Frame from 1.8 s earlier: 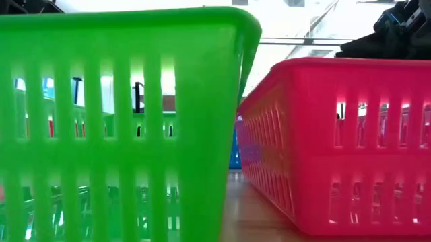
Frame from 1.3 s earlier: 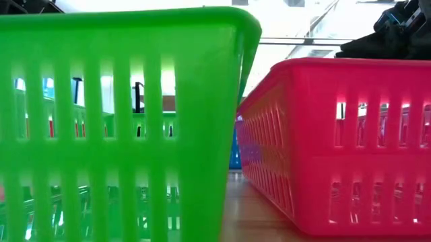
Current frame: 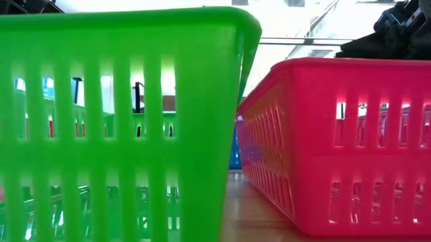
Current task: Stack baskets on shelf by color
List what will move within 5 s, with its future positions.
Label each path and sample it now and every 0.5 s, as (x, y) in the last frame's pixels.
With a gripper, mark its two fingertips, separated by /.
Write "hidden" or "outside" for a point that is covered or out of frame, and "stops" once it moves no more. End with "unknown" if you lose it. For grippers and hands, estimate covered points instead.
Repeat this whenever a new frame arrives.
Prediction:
robot's right gripper: (340, 51)/(336, 57) (340, 51)/(336, 57) (340, 51)/(336, 57) (340, 51)/(336, 57) (337, 44)/(334, 52) (339, 52)/(340, 59) (364, 78)/(370, 83) (404, 107)/(414, 109) (410, 121)/(420, 122) (410, 131)/(420, 131) (417, 144)/(425, 143)

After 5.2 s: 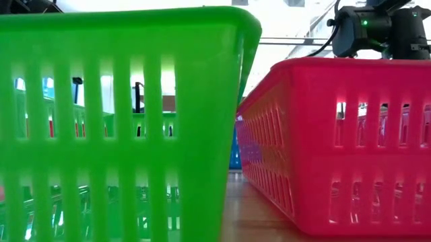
small red basket: hidden hidden (321, 104) (291, 69) (263, 43) (254, 50) (254, 74) (255, 78) (254, 81) stops
robot's right gripper: (423, 144)/(424, 144) (399, 139)/(399, 139) (353, 107)/(353, 107) (299, 57)/(299, 57) (274, 28)/(274, 28) (269, 57)/(269, 57) (273, 78)/(273, 78) (278, 77)/(278, 77) (276, 82)/(276, 82) (277, 83)/(278, 84) (278, 83)/(284, 84)

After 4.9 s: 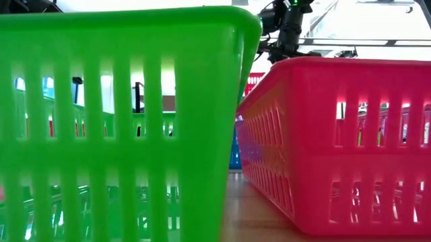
robot's left gripper: (101, 52)/(94, 45) (101, 52)/(94, 45) (110, 44)/(108, 39) (106, 54)/(109, 49) (104, 61)/(109, 58) (77, 90)/(86, 89) (72, 105)/(80, 106) (64, 116)/(73, 118) (62, 124)/(71, 127) (57, 132)/(64, 136) (61, 133)/(61, 133)
robot's right gripper: (277, 83)/(283, 85) (280, 82)/(286, 83) (279, 53)/(284, 54) (272, 33)/(276, 34) stops

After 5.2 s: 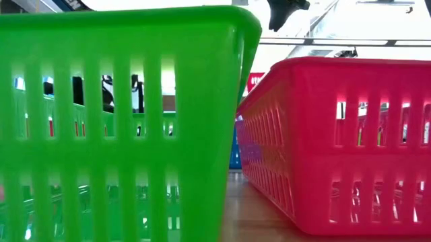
small blue basket: hidden hidden (102, 83) hidden hidden hidden hidden (172, 79) (172, 82) stops
robot's left gripper: (62, 129)/(63, 129) (72, 111)/(72, 111) (78, 86)/(78, 86) (103, 45)/(103, 45) (135, 34)/(136, 34) (153, 42)/(153, 42) (163, 60)/(163, 60) (157, 70)/(158, 69) (157, 77)/(157, 77) stops

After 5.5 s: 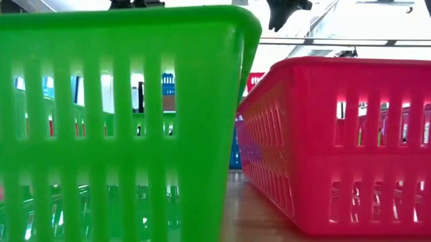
robot's left gripper: (153, 77)/(159, 74) (150, 65)/(155, 62) (151, 45)/(154, 42) (149, 40)/(152, 36) (147, 38)/(148, 34) (144, 42)/(145, 37) stops
robot's right gripper: (271, 31)/(275, 32) (270, 29)/(274, 31) (281, 40)/(284, 41) (320, 54)/(325, 55) (334, 83)/(340, 84) (337, 113)/(344, 113) (349, 121)/(352, 120) (362, 120)/(359, 119) (361, 131)/(358, 129) (366, 139)/(362, 137) (374, 152)/(373, 152)

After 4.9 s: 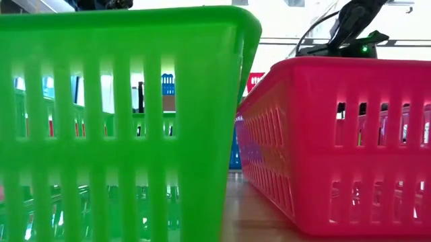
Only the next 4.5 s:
small green basket: (368, 143) (369, 128) (370, 120) hidden (296, 28) (267, 20) (258, 22) hidden hidden (238, 75)
robot's right gripper: (374, 152)/(372, 151) (365, 138)/(365, 138) (363, 105)/(363, 105) (323, 58)/(323, 58) (284, 25)/(284, 25) (257, 15)/(257, 15) (243, 22)/(243, 22) (223, 40)/(223, 40) (216, 55)/(216, 55) (222, 64)/(222, 64)

